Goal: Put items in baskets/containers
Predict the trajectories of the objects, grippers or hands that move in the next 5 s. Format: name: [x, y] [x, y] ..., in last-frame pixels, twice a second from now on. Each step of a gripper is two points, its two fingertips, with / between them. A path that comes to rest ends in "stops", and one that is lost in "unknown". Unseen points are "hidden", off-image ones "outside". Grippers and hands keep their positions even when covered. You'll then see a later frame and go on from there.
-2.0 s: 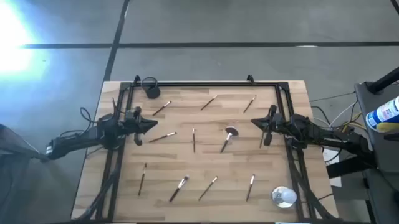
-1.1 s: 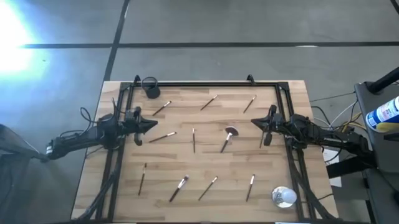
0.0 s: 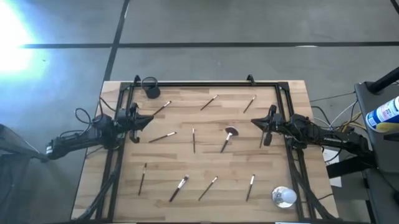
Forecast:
robot's left gripper: [155, 118]/[155, 118] [154, 108]/[154, 108] [168, 104]/[168, 104] [175, 101]/[175, 101] [170, 100]/[172, 102] [169, 99]/[172, 101] [170, 95]/[172, 97] [171, 98]/[174, 100] [170, 99]/[172, 101] [170, 101]/[172, 103] [171, 99]/[171, 99]

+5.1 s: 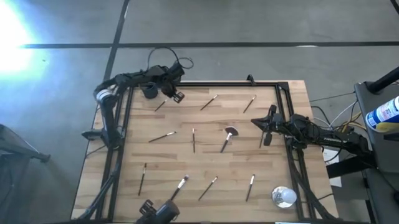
thin black makeup brush: [163, 104] [162, 91] [151, 81] [149, 84] stops
robot's left gripper: [172, 95]/[172, 95] [167, 76]/[167, 76] [145, 61]/[145, 61] [143, 76]/[143, 76] [147, 79]/[149, 79] [160, 80]/[162, 81] [177, 101]/[177, 101] [182, 111]/[182, 111] stops
robot's right gripper: [251, 121]/[251, 121] [251, 121]/[251, 121] [251, 121]/[251, 121] [251, 121]/[251, 121] [251, 121]/[251, 121] [251, 121]/[251, 121] [251, 121]/[251, 121] [252, 119]/[252, 119] [261, 101]/[261, 101] [255, 100]/[255, 100] [254, 98]/[255, 98]

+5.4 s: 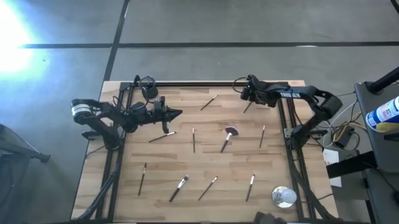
thin black makeup brush: [250, 104] [249, 105] [249, 106] [249, 108] [233, 110] [219, 110] [216, 110] [216, 110] [205, 102] [191, 92] hidden
robot's left gripper: [183, 112]/[183, 112] [183, 112]/[183, 112] [183, 112]/[183, 112] [184, 111]/[184, 111] [186, 108]/[186, 108] [201, 108]/[201, 109] [208, 101]/[208, 105] [211, 99]/[212, 103] [212, 100]/[212, 100] [199, 89]/[199, 89] [158, 66]/[158, 66]
robot's right gripper: [253, 98]/[257, 100] [250, 97]/[251, 98] [246, 101]/[248, 101] [245, 105]/[245, 105] [225, 103]/[225, 103] [215, 105]/[215, 105] [213, 106]/[213, 105] [213, 106]/[213, 106] [212, 106]/[212, 106] [212, 107]/[214, 103] [214, 109]/[214, 108]

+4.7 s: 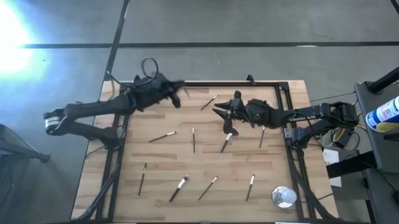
thin black makeup brush: [185, 88] hidden hidden hidden hidden [150, 85] [150, 85] [150, 85] [150, 85] [150, 85] hidden
thin black makeup brush: [163, 137] [163, 137] [163, 137] [163, 137] [163, 137] [163, 137] [163, 137] [163, 137] [162, 133] [162, 119] [163, 93]
robot's left gripper: [183, 80]/[183, 80] [151, 63]/[151, 63] [152, 72]/[152, 72] [148, 81]/[149, 81] [157, 84]/[159, 85] [178, 119]/[178, 119] [175, 132]/[177, 134] [173, 128]/[176, 131] [174, 130]/[174, 130] [172, 110]/[172, 110] [166, 74]/[166, 74]
robot's right gripper: [213, 109]/[214, 106] [214, 109]/[214, 109] [215, 110]/[215, 110] [215, 110]/[215, 110] [216, 118]/[216, 118] [222, 120]/[222, 120] stops

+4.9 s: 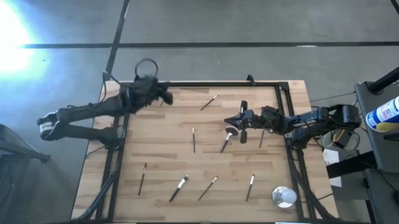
thin black makeup brush: [164, 95] [157, 88] [151, 81] [149, 81] [149, 84] hidden [148, 86] stops
fan makeup brush: [229, 138] [229, 138] [229, 138] [229, 138] [229, 138] [229, 138] [229, 138] [229, 137] [229, 136] [223, 134] [206, 131]
robot's left gripper: [169, 82]/[169, 82] [150, 57]/[150, 57] [151, 71]/[151, 71] [153, 78]/[153, 78] [152, 77]/[153, 77] [152, 80]/[152, 80] [175, 100]/[175, 100] [176, 110]/[176, 110] [176, 119]/[176, 119] [177, 129]/[178, 131] [180, 128]/[181, 129]
robot's right gripper: [224, 120]/[224, 120] [224, 120]/[224, 120] [224, 120]/[224, 120] [224, 120]/[224, 120] [223, 117]/[223, 117] [222, 118]/[222, 117] [230, 128]/[230, 127] [230, 136]/[229, 129] [234, 138]/[232, 134] [228, 129]/[228, 129] [204, 124]/[204, 124]

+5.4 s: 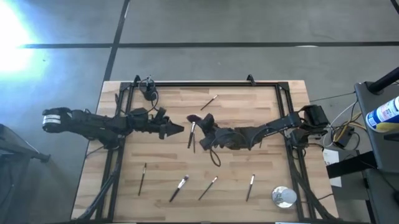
fan makeup brush: [193, 128] [191, 128] [185, 120] [163, 87] [145, 73] [148, 79] [148, 83] stops
robot's left gripper: [184, 128]/[184, 129] [196, 128]/[196, 130] [191, 121]/[191, 122] [167, 85]/[168, 86] [146, 72]/[147, 73] [149, 79]/[150, 79] [144, 79]/[150, 81] [157, 92]/[159, 94] [170, 121]/[170, 121] [176, 138]/[176, 138] [184, 141]/[184, 141]
robot's right gripper: [196, 121]/[196, 121] [193, 121]/[193, 120] [196, 118]/[196, 116] [206, 107]/[206, 106] [208, 100]/[208, 100] [208, 100]/[208, 100] [208, 100]/[208, 100] [216, 112]/[216, 111] [218, 145]/[218, 144] [219, 180]/[217, 175] [219, 179]/[218, 177]

